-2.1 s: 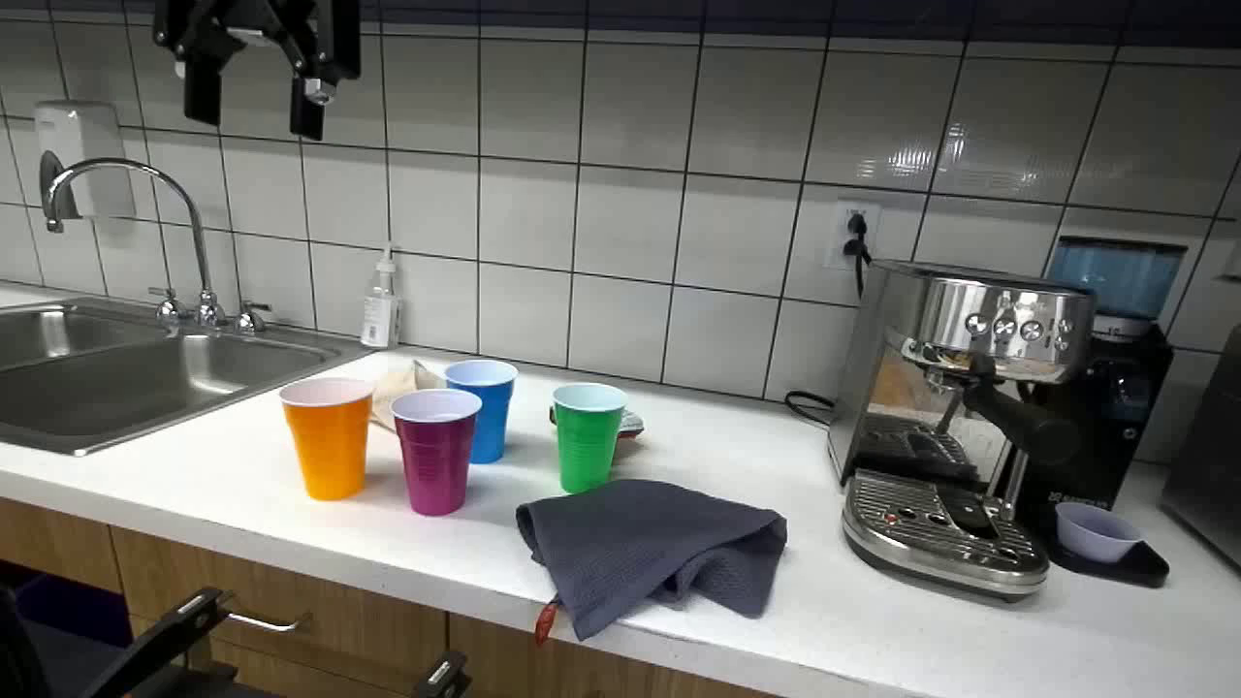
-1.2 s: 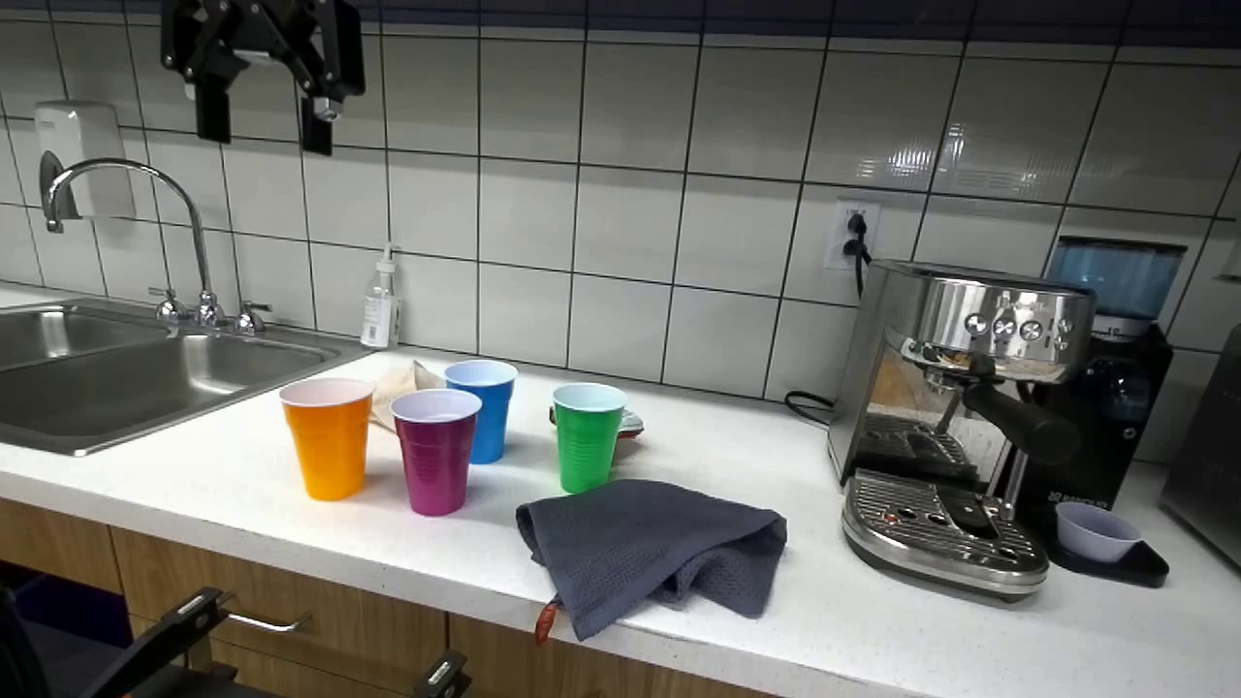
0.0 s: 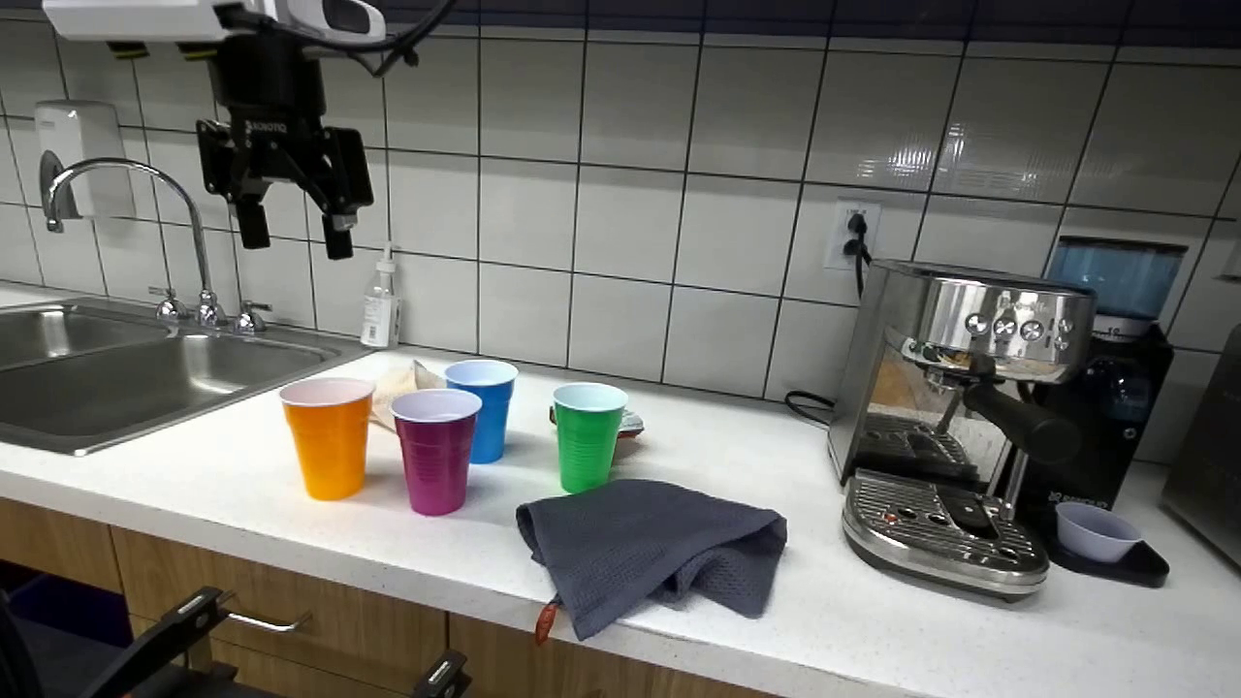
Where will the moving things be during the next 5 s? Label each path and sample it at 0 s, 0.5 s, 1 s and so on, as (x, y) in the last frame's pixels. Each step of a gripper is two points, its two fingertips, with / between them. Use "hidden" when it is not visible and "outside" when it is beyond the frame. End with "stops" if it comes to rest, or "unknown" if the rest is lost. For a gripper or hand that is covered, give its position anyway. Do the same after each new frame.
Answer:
orange plastic cup: (330, 438) (330, 438) (330, 438) (330, 438) (330, 438) (330, 438) (330, 438) (316, 440) (311, 440) (307, 434) (303, 396)
gripper: (341, 256)/(260, 247) (335, 300)/(265, 288) (341, 342)/(282, 328) (343, 375)/(289, 361) (345, 390)/(295, 377) (348, 410)/(303, 396) (353, 427)/(310, 413) (339, 438)/(320, 432) (330, 422)/(327, 421) (324, 410)/(321, 409) (321, 372)/(319, 371)

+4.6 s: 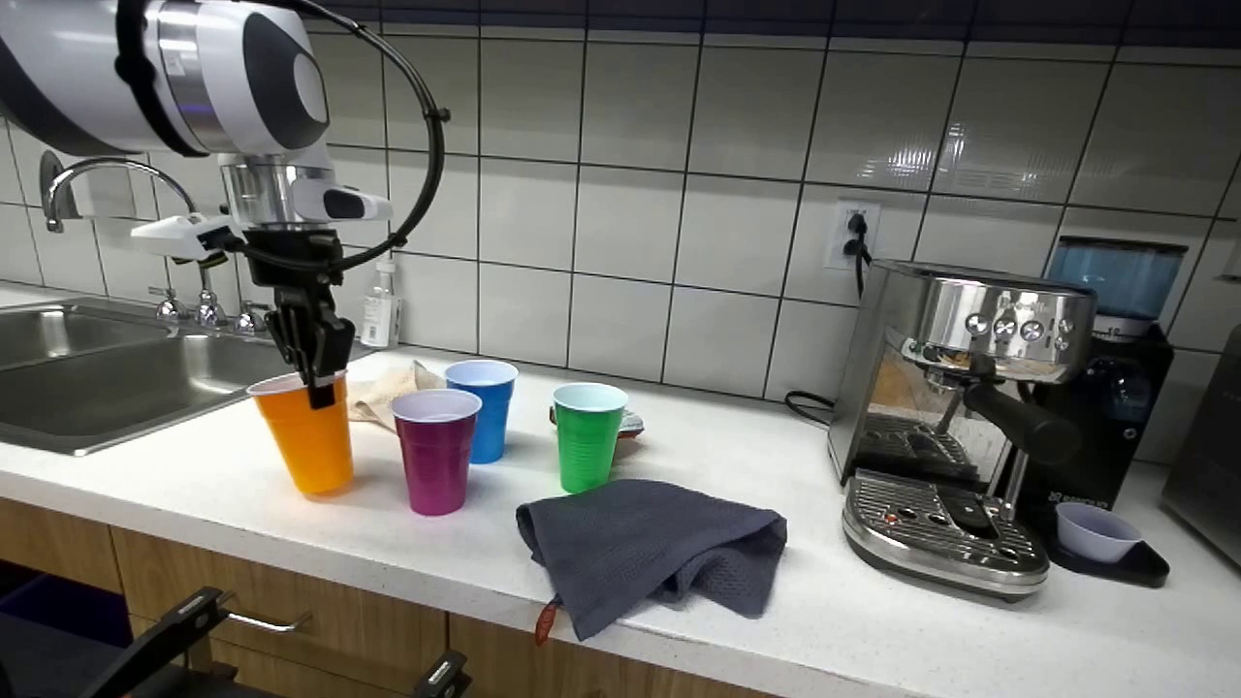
orange plastic cup: (306, 432) (302, 387) (327, 353) (368, 324) (408, 295) (433, 297) (452, 311) (464, 326) (470, 342) (474, 357) (478, 385)
gripper: (322, 406)/(320, 405) (322, 364)/(319, 363) (332, 319)/(330, 318) (372, 281)/(369, 280) (425, 269)/(423, 268) (464, 267)/(462, 266) (471, 291)/(469, 290) (483, 308)/(481, 307) (486, 326)/(484, 325) (488, 339)/(487, 338) (491, 349)/(488, 348)

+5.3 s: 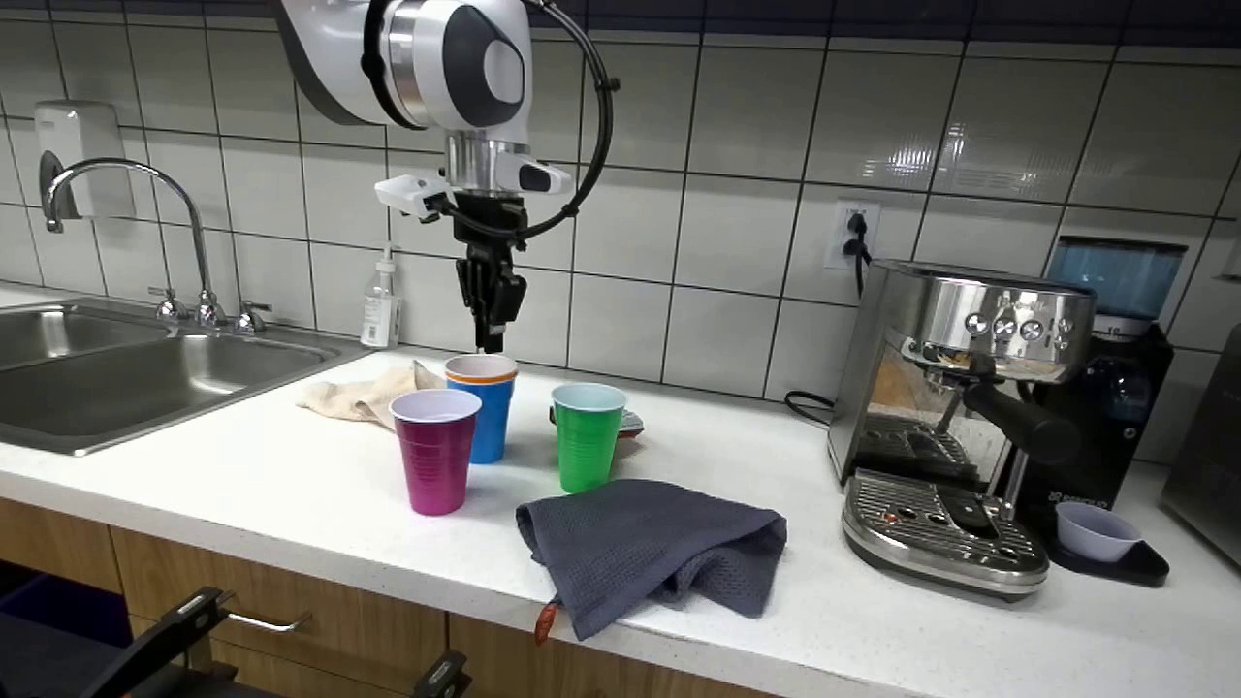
gripper: (494, 353)/(485, 348) (492, 339)/(461, 324) (487, 313)/(440, 299) (458, 303)/(400, 292) (421, 320)/(360, 311) (420, 344)/(357, 335) (424, 357)/(362, 348) (426, 374)/(363, 365) (428, 394)/(364, 385) (429, 412)/(364, 405) (416, 426)/(385, 422)

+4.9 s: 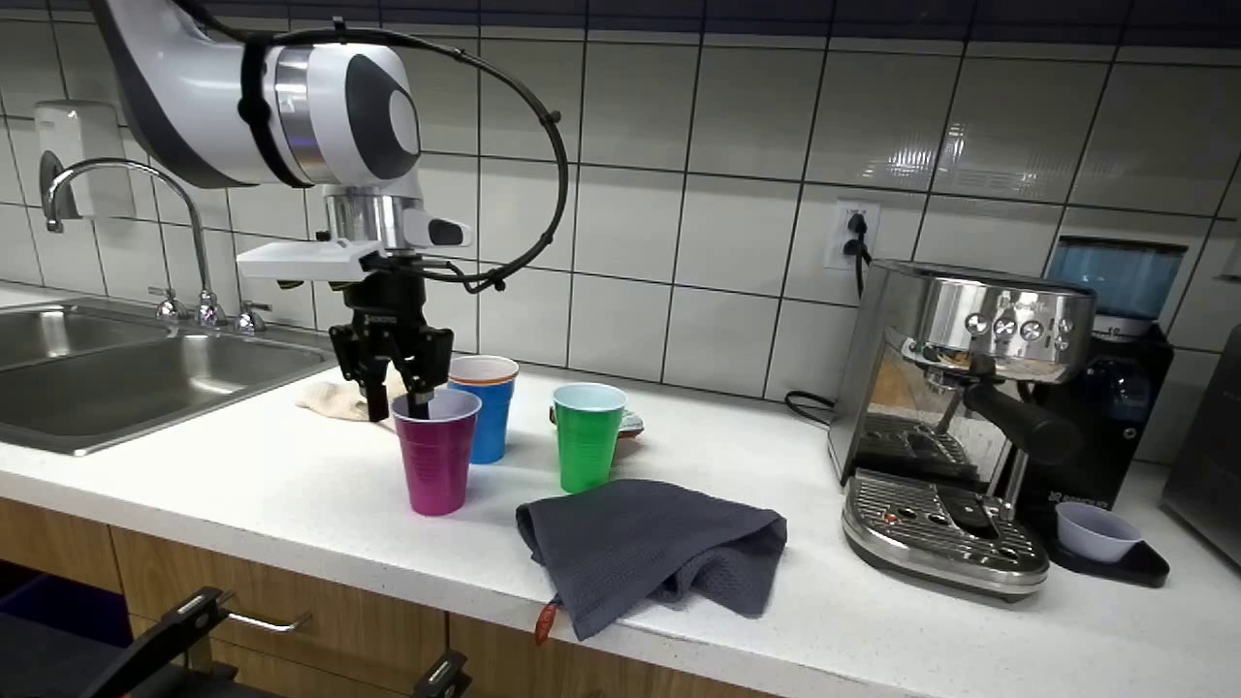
purple plastic cup: (436, 450) (434, 450) (433, 448) (429, 427) (426, 404) (426, 368) (428, 329) (430, 290) (445, 286) (459, 286) (468, 292)
gripper: (419, 424)/(378, 420) (403, 425)/(399, 425) (402, 424)/(398, 424) (404, 409)/(401, 409) (399, 381)/(396, 381) (385, 342)/(382, 342) (389, 295)/(386, 295) (399, 265)/(396, 265) (414, 259)/(411, 259) (436, 260)/(433, 260) (443, 270)/(440, 270)

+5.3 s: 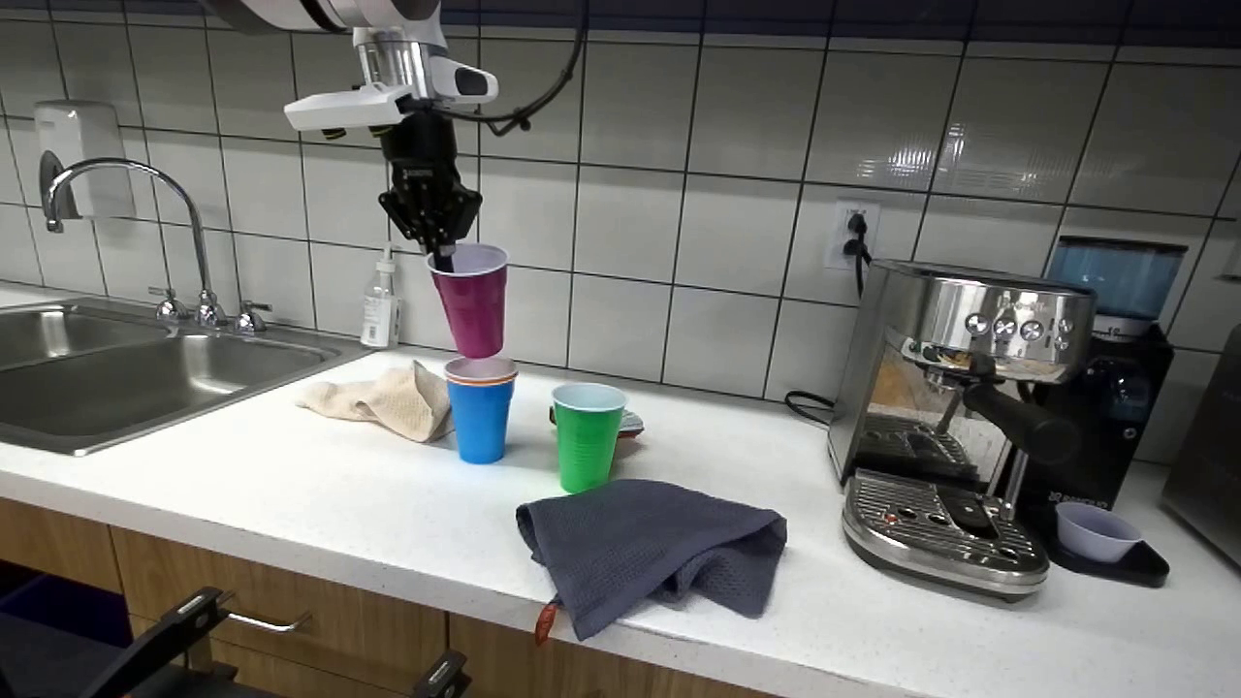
purple plastic cup: (471, 299) (473, 307) (471, 318) (472, 338) (474, 350) (474, 356) (475, 367) (478, 388) (481, 403) stops
gripper: (445, 277)/(443, 277) (447, 286)/(444, 285) (445, 297)/(442, 297) (446, 316)/(443, 315) (449, 330)/(446, 330) (449, 332)/(447, 332) (458, 334)/(444, 333) (479, 324)/(435, 322) (493, 309)/(439, 307) (515, 305)/(460, 303) (538, 303)/(479, 301)

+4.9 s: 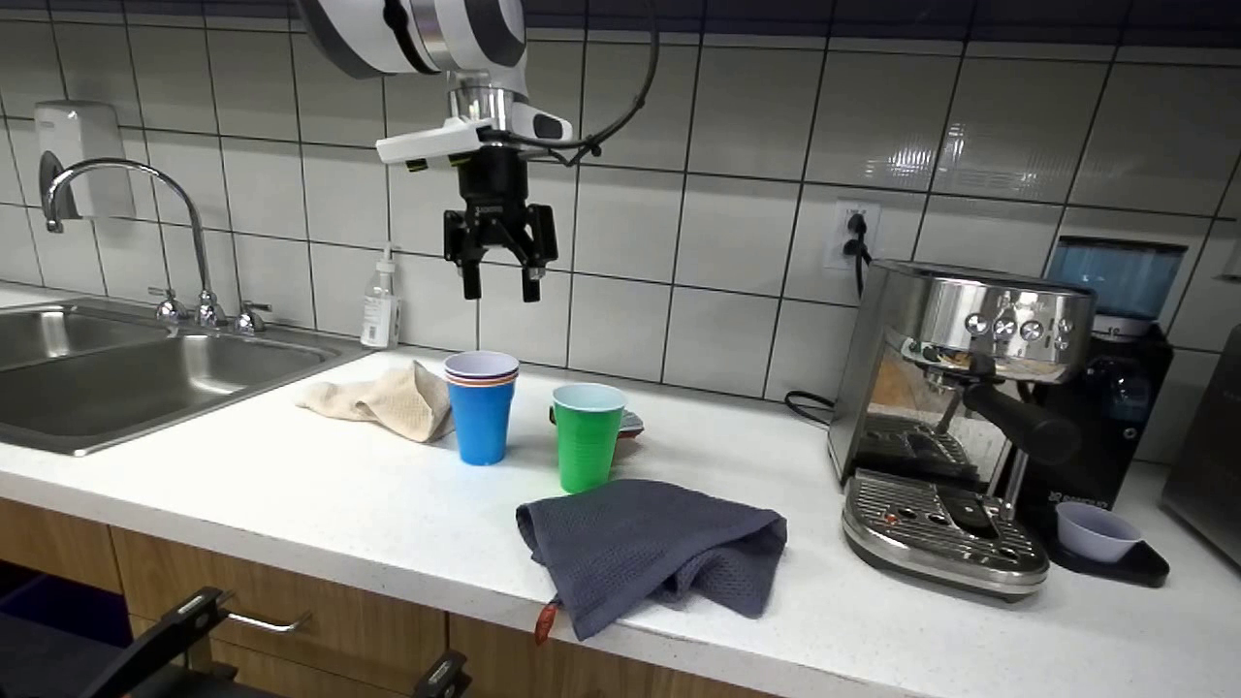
gripper: (532, 303)/(475, 301) (540, 304)/(480, 303) (540, 305)/(480, 303) (541, 306)/(479, 304) (564, 308)/(496, 307) (587, 319)/(513, 319) (591, 333)/(515, 335) (583, 351)/(508, 355) (580, 370)/(506, 375) (578, 386)/(505, 393) (583, 408)/(509, 415)

